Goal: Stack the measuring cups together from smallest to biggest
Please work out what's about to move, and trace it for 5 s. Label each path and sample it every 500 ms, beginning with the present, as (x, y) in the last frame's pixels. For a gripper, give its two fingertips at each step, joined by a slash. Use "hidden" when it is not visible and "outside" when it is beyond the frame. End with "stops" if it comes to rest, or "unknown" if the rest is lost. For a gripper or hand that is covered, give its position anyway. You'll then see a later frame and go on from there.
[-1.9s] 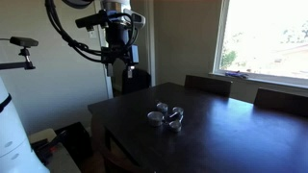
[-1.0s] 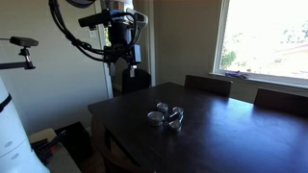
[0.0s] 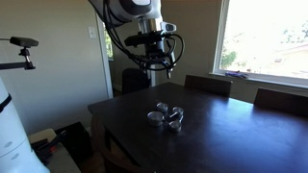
gripper: (169, 78)/(150, 78) (169, 79)/(150, 80) (175, 91)/(157, 91) (181, 99)/(163, 98) (181, 101)/(163, 100) (185, 111)/(169, 108) (188, 118)/(173, 114) (189, 124)/(175, 119) (187, 126)/(174, 120) (187, 129)/(173, 123) (183, 130)/(174, 126)

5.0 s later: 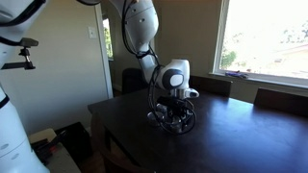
smallest metal measuring cup: (176, 126) (176, 127) (178, 122) (175, 111) (178, 100) (181, 97) (181, 99) (180, 105) (179, 108) (177, 113) (174, 119)
small metal measuring cup: hidden hidden (177, 112) (177, 112) (177, 112) (177, 112) (177, 112) (177, 112) (177, 112) (175, 116) (173, 122)
gripper: (183, 130)/(174, 126) (181, 130)/(176, 128) (190, 123)/(185, 121) (182, 108)/(178, 107) (185, 100)/(181, 98) (189, 96)/(185, 95) (189, 99)/(185, 98) (187, 104)/(183, 103) (185, 107)/(182, 106) (184, 112)/(180, 110) (180, 118)/(176, 117)

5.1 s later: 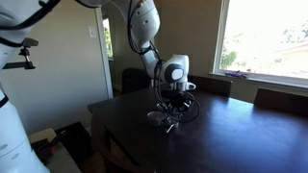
gripper: (179, 120)/(174, 118) (180, 119)/(169, 117) (180, 119)/(169, 117) (180, 119)/(169, 117) (181, 117)/(168, 115) (182, 108)/(167, 106) (178, 105)/(163, 102) (178, 105)/(163, 102) (178, 105)/(163, 102) (177, 102)/(162, 100) (176, 98)/(162, 98)

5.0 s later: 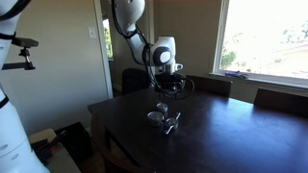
gripper: (176, 98)/(162, 98) (176, 101)/(163, 102) (176, 105)/(163, 106) (172, 109)/(164, 109) (169, 110)/(167, 110) (169, 108)/(168, 109) (167, 101)/(165, 102) (168, 101)/(161, 102) (168, 103)/(155, 104) (168, 104)/(155, 106) (169, 107)/(156, 109)

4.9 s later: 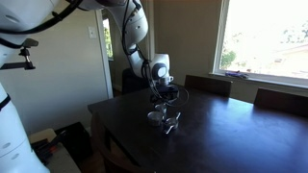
medium metal measuring cup: (161, 109) (161, 109) (161, 109) (161, 104) (159, 100) (156, 104) (155, 109) (155, 113) (155, 114) stops
gripper: (169, 106)/(156, 108) (168, 109)/(156, 110) (167, 110)/(157, 111) (167, 105)/(157, 106) (166, 101)/(154, 102) (163, 106)/(151, 107) (163, 109)/(150, 110) (162, 112)/(149, 113) (161, 114)/(149, 115) (163, 110)/(148, 113) (167, 105)/(152, 107)

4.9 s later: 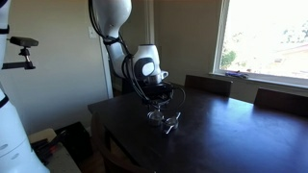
gripper: (165, 107)/(150, 109) (175, 101)/(160, 102) (183, 107)/(169, 104) (181, 116)/(168, 111) (180, 121)/(168, 116) (180, 125)/(167, 120) (180, 125)/(167, 120) (180, 128)/(167, 123) (178, 129)/(169, 125) (178, 127)/(168, 124) (177, 122)/(167, 120)

